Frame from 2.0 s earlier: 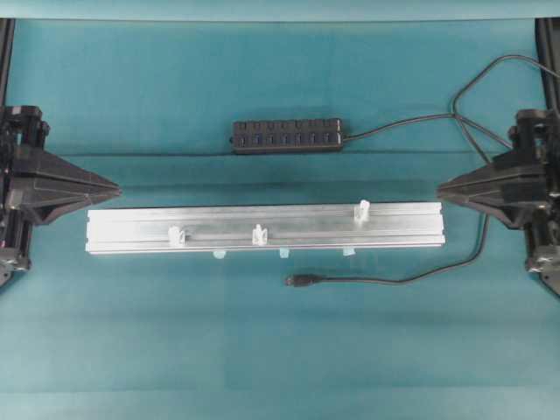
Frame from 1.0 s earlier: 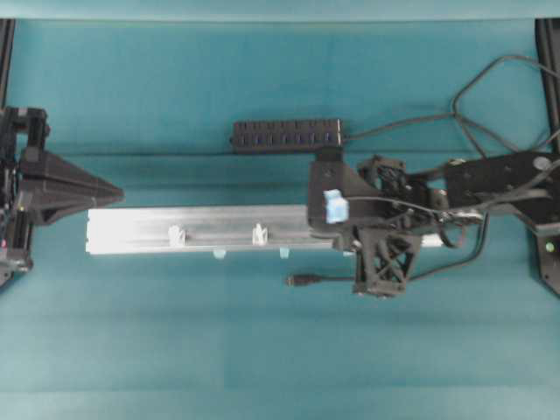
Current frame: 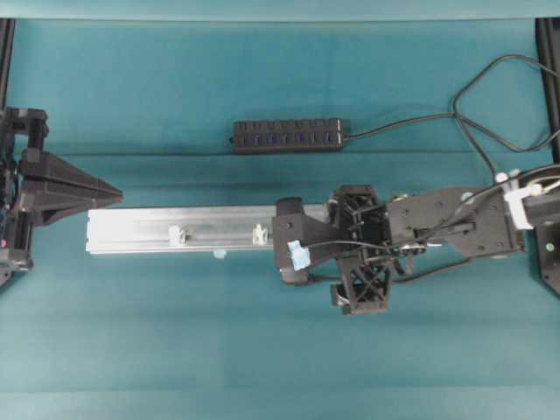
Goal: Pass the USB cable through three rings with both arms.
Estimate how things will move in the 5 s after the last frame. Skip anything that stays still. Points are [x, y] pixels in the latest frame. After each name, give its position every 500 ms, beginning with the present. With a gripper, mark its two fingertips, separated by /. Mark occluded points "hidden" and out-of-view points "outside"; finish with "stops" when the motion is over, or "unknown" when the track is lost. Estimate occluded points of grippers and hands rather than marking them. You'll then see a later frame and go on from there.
black USB cable: [473, 156] [473, 156] [473, 156] [473, 156] [473, 156] [473, 156] [474, 154] [480, 148] [487, 141] [491, 135] [494, 128]
robot's right gripper: [333, 289]/[327, 240] [326, 300]/[319, 256] [326, 300]/[321, 258] [329, 298]/[326, 260] [329, 287]/[327, 271] [331, 285]/[330, 272] [333, 278]/[333, 277] [337, 275]/[337, 274] [363, 258]/[363, 257] [410, 224]/[410, 223] [451, 208]/[451, 207]

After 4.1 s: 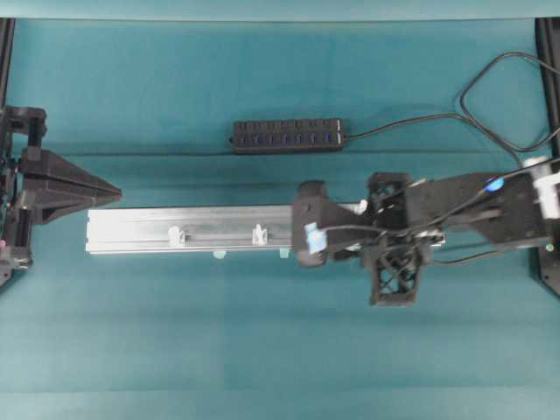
black USB cable: [488, 140] [491, 133] [495, 126] [494, 125] [492, 124] [491, 124] [487, 122] stops
robot's left gripper: [123, 193]/[123, 194] [123, 192]/[123, 194] [123, 194]/[123, 196] [123, 194]/[123, 195] [124, 193]/[124, 194] [124, 194]/[124, 195] [153, 185]/[153, 187] [251, 176]/[253, 191] [301, 162]/[309, 214] [325, 173]/[333, 222] [341, 177]/[349, 225]
robot's right gripper: [371, 252]/[371, 251] [418, 219]/[418, 218] [454, 208]/[454, 207] [430, 210]/[430, 209] [411, 213]/[411, 212] [399, 212]/[399, 210] [376, 208]/[376, 207] [374, 210]/[374, 209] [377, 212]/[377, 211] [371, 212]/[371, 211] [369, 211]/[369, 210]

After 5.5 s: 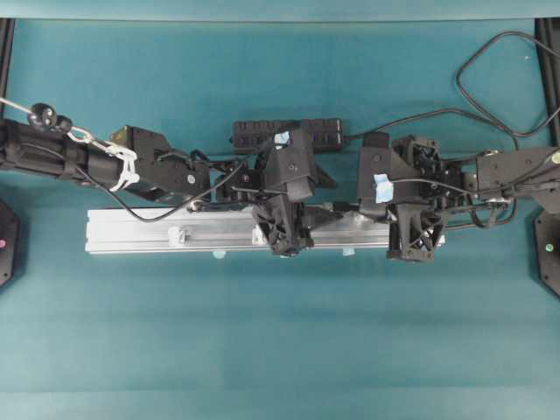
black USB cable: [487, 122] [487, 122] [485, 121] [484, 120] [481, 119] [478, 119] [477, 118] [476, 118] [474, 117] [473, 117] [467, 115]
robot's left gripper: [342, 186]/[349, 222] [345, 204]/[347, 215] [346, 205]/[347, 215] [338, 205]/[340, 216] [322, 205]/[323, 216] [316, 204]/[318, 215] [312, 206]/[313, 216] [311, 205]/[313, 216] [293, 187]/[298, 237] [242, 186]/[246, 234] [225, 191]/[227, 240]
robot's right gripper: [367, 211]/[367, 210] [367, 210]/[367, 209] [368, 211]/[368, 210] [375, 234]/[377, 189] [347, 224]/[347, 175] [327, 215]/[326, 190] [323, 207]/[323, 205] [318, 207]/[318, 205] [315, 206]/[315, 204] [313, 216]/[313, 214] [297, 233]/[297, 231]

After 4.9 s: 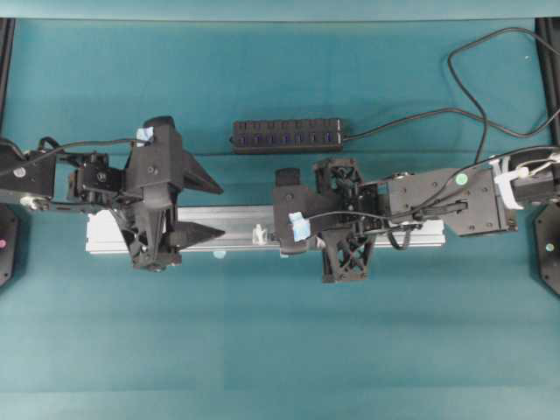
black USB cable: [467, 115] [463, 115] [459, 116] [456, 117] [456, 117] [456, 117] [456, 117] [454, 118] [444, 121] [435, 123] [430, 126]
robot's left gripper: [225, 190]/[227, 239] [220, 193]/[222, 242] [219, 196]/[221, 244] [233, 212]/[238, 256] [250, 218]/[256, 261] [254, 227]/[257, 250] [256, 232]/[257, 244] [252, 231]/[253, 243] [232, 236]/[233, 248] [226, 233]/[226, 245] [218, 228]/[219, 240]
robot's right gripper: [301, 234]/[300, 231] [282, 233]/[282, 231] [268, 237]/[268, 235] [264, 235]/[264, 233] [263, 235]/[263, 232] [263, 234]/[263, 232] [264, 235]/[264, 233] [267, 244]/[268, 224] [252, 246]/[254, 191] [236, 247]/[235, 192] [232, 249]/[231, 210]

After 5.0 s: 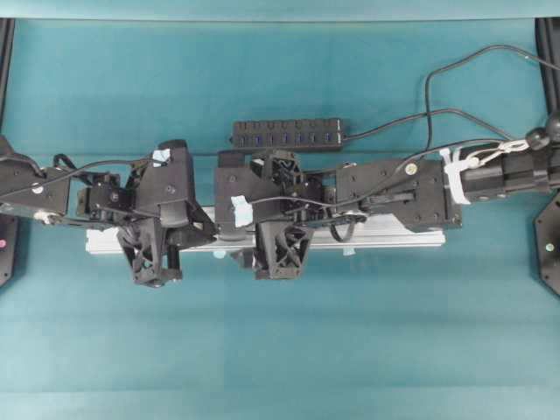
black USB cable: [430, 126] [428, 127] [427, 128] [428, 129] [425, 131] [423, 132] [421, 133] [418, 135] [412, 137] [408, 139] [408, 140]
robot's left gripper: [218, 228]/[219, 240] [218, 229]/[219, 241] [211, 229]/[212, 243] [170, 213]/[169, 258] [147, 213]/[148, 256] [147, 213]/[147, 256] [143, 214]/[144, 257] [141, 214]/[142, 256] [128, 217]/[129, 258] [121, 216]/[121, 256] [141, 218]/[141, 258]
robot's right gripper: [232, 249]/[231, 209] [223, 233]/[223, 231] [224, 233]/[224, 231] [226, 235]/[226, 233] [217, 226]/[217, 224] [219, 228]/[219, 226] [214, 233]/[214, 232] [202, 234]/[202, 232] [188, 237]/[188, 235] [182, 238]/[182, 236] [180, 237]/[180, 235]

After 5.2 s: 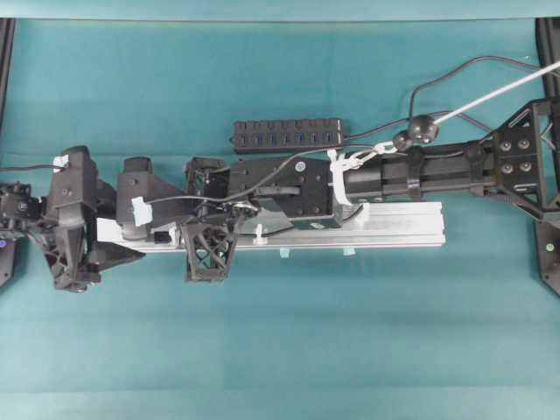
black USB cable: [408, 140] [408, 140] [408, 140] [408, 140] [407, 141] [407, 141] [407, 141] [402, 145] [395, 152] [388, 159] [378, 173]
robot's left gripper: [146, 220]/[147, 259] [161, 217]/[162, 256] [169, 220]/[171, 259] [165, 223]/[167, 253] [158, 221]/[159, 252] [159, 221]/[160, 252] [164, 232]/[164, 244] [167, 230]/[167, 242] [161, 231]/[161, 243] [132, 234]/[131, 246] [109, 224]/[108, 237]
robot's right gripper: [180, 239]/[180, 237] [180, 240]/[180, 238] [184, 240]/[184, 239] [181, 240]/[181, 238] [176, 238]/[176, 236] [173, 238]/[173, 236] [176, 238]/[176, 236] [178, 236]/[178, 235] [185, 254]/[186, 218] [188, 236]/[189, 182] [216, 223]/[217, 166]

